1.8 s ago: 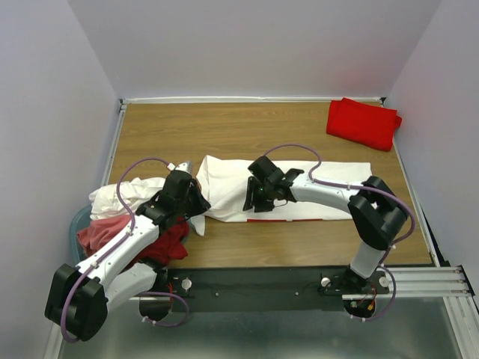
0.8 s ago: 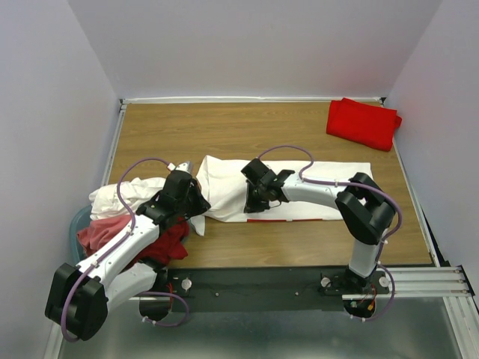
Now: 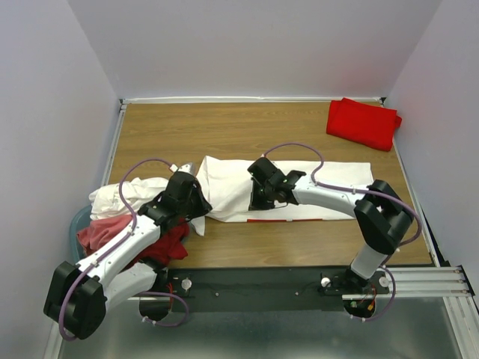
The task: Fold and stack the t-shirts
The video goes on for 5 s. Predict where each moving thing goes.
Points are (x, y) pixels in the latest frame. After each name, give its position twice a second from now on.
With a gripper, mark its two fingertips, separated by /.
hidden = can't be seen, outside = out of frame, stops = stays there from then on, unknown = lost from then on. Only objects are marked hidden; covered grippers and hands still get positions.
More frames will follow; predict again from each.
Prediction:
white t-shirt with red Coca-Cola print: (287, 191) (287, 191) (287, 191) (287, 191) (289, 189) (295, 190) (299, 192) (299, 190) (300, 189) (295, 191) (289, 193)
robot's left gripper: (211, 207)/(211, 207) (213, 213)/(213, 213) (203, 213)/(225, 207) (222, 192)/(244, 189) (232, 191)/(254, 190) (240, 165)/(261, 167) (244, 141)/(265, 144) (237, 164)/(258, 164) (243, 163)/(263, 163) (243, 149)/(263, 151) (241, 140)/(261, 143)
robot's right gripper: (250, 208)/(250, 208) (257, 215)/(257, 215) (252, 214)/(267, 216) (288, 186)/(308, 194) (307, 209)/(328, 218) (298, 216)/(317, 227) (284, 211)/(303, 220) (302, 212)/(324, 221) (300, 218)/(321, 227) (279, 224)/(298, 233) (260, 221)/(279, 229)

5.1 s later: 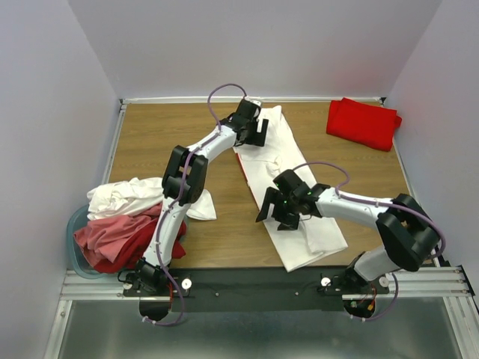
white t-shirt with red Coca-Cola print: (288, 193) (281, 188) (281, 188) (278, 186) (274, 183) (270, 181) stops
robot's left gripper: (241, 138)/(260, 142) (238, 131)/(257, 134) (239, 120)/(259, 123) (246, 147)/(266, 147) (248, 150)/(267, 150) (249, 141)/(268, 143) (241, 123)/(263, 126) (229, 208)/(251, 214) (230, 237)/(250, 242) (233, 248)/(253, 252) (240, 247)/(256, 251)
robot's right gripper: (257, 220)/(277, 228) (237, 210)/(257, 217) (245, 198)/(265, 205) (282, 229)/(304, 236) (273, 232)/(293, 240) (263, 230)/(283, 238) (273, 220)/(294, 229) (298, 240)/(317, 249) (303, 242)/(316, 249) stops

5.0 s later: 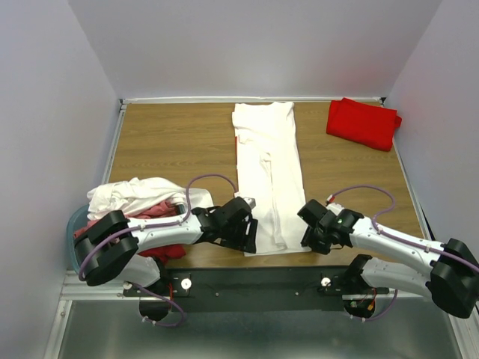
white t-shirt with red Coca-Cola print: (269, 180) (270, 180) (271, 181) (270, 181) (270, 180) (269, 173) (269, 162) (269, 156) (268, 152) stops
robot's left gripper: (240, 247)/(256, 251) (250, 253)/(253, 255) (251, 257)/(251, 257) (244, 258)/(244, 258) (244, 255)/(244, 255) (246, 227)/(246, 227) (243, 201)/(243, 201) (238, 177)/(238, 177) (240, 160)/(240, 160) (226, 146)/(247, 148) (235, 167)/(257, 169)
robot's right gripper: (304, 244)/(313, 248) (307, 246)/(310, 247) (309, 247)/(309, 247) (311, 248)/(311, 248) (306, 239)/(306, 239) (300, 220)/(300, 220) (301, 189)/(301, 189) (299, 168)/(299, 168) (299, 160)/(299, 160) (288, 142)/(307, 148) (269, 150)/(288, 154)

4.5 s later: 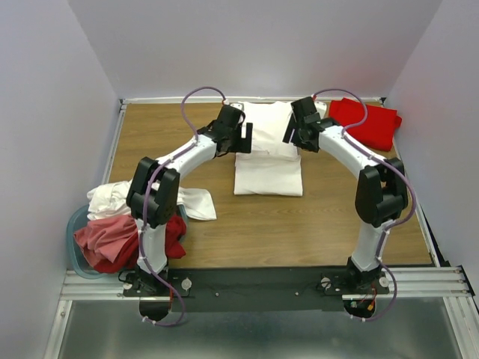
robot's left gripper: (226, 146)/(247, 148) (235, 167)/(257, 169) (246, 181)/(267, 183) (249, 186)/(269, 188) (248, 178)/(269, 180) (233, 188)/(255, 189) (226, 194)/(247, 194) (226, 195)/(243, 196) (230, 191)/(244, 191) (233, 191)/(241, 191) (241, 191)/(241, 191)
robot's right gripper: (288, 142)/(307, 148) (269, 150)/(288, 154) (266, 163)/(283, 167) (272, 148)/(289, 152) (282, 147)/(300, 152) (292, 178)/(308, 183) (295, 192)/(306, 196) (296, 194)/(301, 196) stops

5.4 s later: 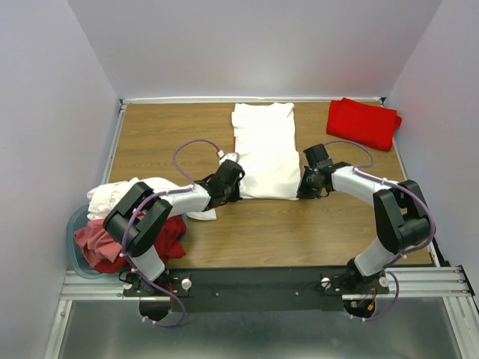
white t-shirt with red Coca-Cola print: (266, 152) (265, 159) (265, 166) (271, 179) (276, 185) (277, 184) (277, 181) (275, 178) (272, 173) (270, 166) (270, 166)
robot's left gripper: (238, 193)/(238, 193) (236, 196)/(236, 196) (240, 200)/(240, 200) (251, 220)/(251, 220) (258, 220)/(258, 220) (259, 210)/(259, 210) (248, 188)/(248, 188) (242, 181)/(242, 181) (237, 171)/(237, 171) (218, 133)/(239, 131) (215, 167)/(235, 167)
robot's right gripper: (299, 196)/(299, 196) (301, 194)/(301, 194) (308, 187)/(308, 187) (319, 188)/(319, 188) (322, 180)/(322, 180) (319, 171)/(319, 171) (312, 153)/(312, 153) (302, 147)/(302, 147) (296, 146)/(296, 146) (291, 119)/(311, 127) (293, 149)/(315, 156)

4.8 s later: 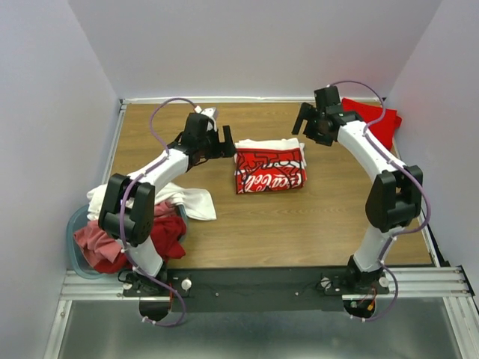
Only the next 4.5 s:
white t-shirt with red Coca-Cola print: (270, 166) (270, 166) (270, 166) (271, 166) (272, 164) (276, 158) (291, 132) (310, 123) (330, 114) (346, 107)
robot's left gripper: (215, 151)/(236, 150) (221, 169)/(240, 169) (226, 173)/(245, 174) (231, 173)/(246, 174) (234, 172)/(250, 174) (231, 165)/(252, 167) (220, 178)/(242, 180) (216, 188)/(237, 190) (215, 195)/(236, 197) (216, 194)/(237, 195)
robot's right gripper: (294, 134)/(315, 141) (292, 165)/(313, 173) (296, 166)/(314, 175) (289, 162)/(303, 170) (287, 165)/(289, 166) (294, 154)/(294, 154) (311, 126)/(311, 126) (330, 108)/(330, 108) (349, 103)/(349, 103) (360, 97)/(360, 97)

